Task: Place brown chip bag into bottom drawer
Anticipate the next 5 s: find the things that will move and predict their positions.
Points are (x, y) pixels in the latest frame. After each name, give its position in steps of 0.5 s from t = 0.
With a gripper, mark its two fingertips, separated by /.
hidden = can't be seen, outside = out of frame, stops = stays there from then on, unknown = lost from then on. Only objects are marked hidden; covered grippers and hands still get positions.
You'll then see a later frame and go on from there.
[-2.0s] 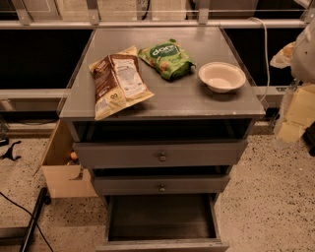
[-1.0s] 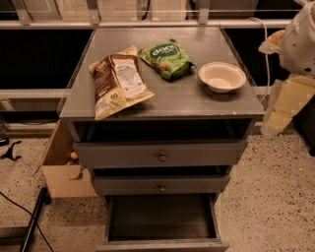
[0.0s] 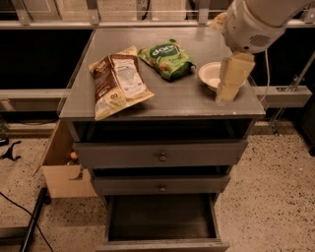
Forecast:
robot gripper: (222, 103)/(210, 28) (198, 94)/(183, 25) (189, 90)/(174, 23) (184, 86)/(169, 21) (174, 82)/(157, 19) (163, 77)/(145, 17) (155, 73)/(135, 20) (147, 73)/(128, 26) (141, 78)/(122, 31) (134, 82)/(116, 37) (134, 89)/(119, 46)

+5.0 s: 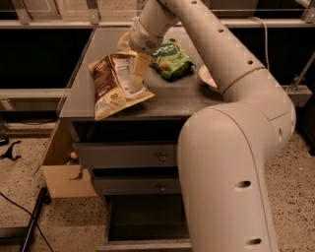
brown chip bag: (119, 82) (120, 84) (120, 85) (118, 85) (116, 84) (116, 84) (116, 84) (117, 80) (124, 82) (130, 84) (138, 82)
robot gripper: (134, 89)/(119, 46) (136, 94)/(121, 52) (135, 96)/(121, 57) (132, 95)/(121, 62) (128, 91)/(123, 71) (128, 91)/(123, 71) (127, 91)/(123, 71) (126, 81)/(122, 64) (132, 79)/(128, 64) (138, 77)/(134, 64) (145, 75)/(141, 62)

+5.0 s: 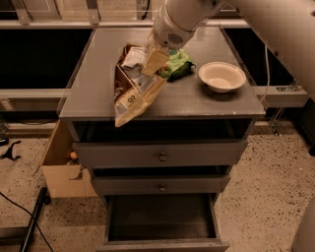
brown chip bag: (138, 82) (141, 79) (143, 76) (142, 80) stops
robot gripper: (145, 75)/(141, 62) (148, 71)/(144, 60) (151, 67)/(147, 58) (151, 74)/(148, 64) (150, 78)/(148, 67) (149, 77)/(148, 66) (150, 78)/(148, 66) (148, 85)/(151, 55) (148, 92)/(157, 45) (151, 89)/(157, 40) (157, 85)/(155, 35)

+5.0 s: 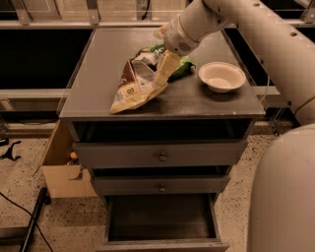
robot gripper: (157, 85)/(155, 35) (162, 86)/(148, 33) (164, 87)/(146, 33) (167, 88)/(141, 34) (169, 87)/(138, 33) (172, 86)/(134, 32) (173, 84)/(132, 31) (174, 87)/(129, 35) (175, 90)/(127, 42) (173, 86)/(126, 40) (171, 83)/(123, 39)

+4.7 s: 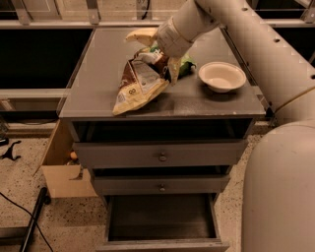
brown chip bag: (144, 81) (144, 81) (143, 81) (141, 81) (139, 80) (138, 79) (138, 78) (144, 77) (146, 75) (155, 78) (159, 81)
robot gripper: (173, 85)/(125, 39) (170, 82)/(122, 39) (166, 81)/(123, 45) (161, 78)/(128, 55) (156, 73)/(135, 60) (152, 70)/(138, 60) (151, 69)/(138, 59) (157, 65)/(144, 55) (161, 62)/(149, 51) (174, 66)/(160, 52) (181, 70)/(167, 54)

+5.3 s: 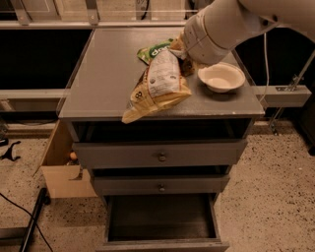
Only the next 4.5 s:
brown chip bag: (160, 82) (156, 95) (151, 107) (152, 117) (162, 123) (172, 130) (183, 137) (190, 146) (191, 163) (190, 175)
robot gripper: (183, 72)/(170, 55) (181, 88)/(170, 68) (179, 103)/(170, 82) (180, 116)/(174, 95) (189, 124)/(185, 105) (197, 131)/(195, 114) (207, 138)/(205, 123) (214, 148)/(212, 134) (213, 164)/(212, 150) (211, 175)/(210, 162)

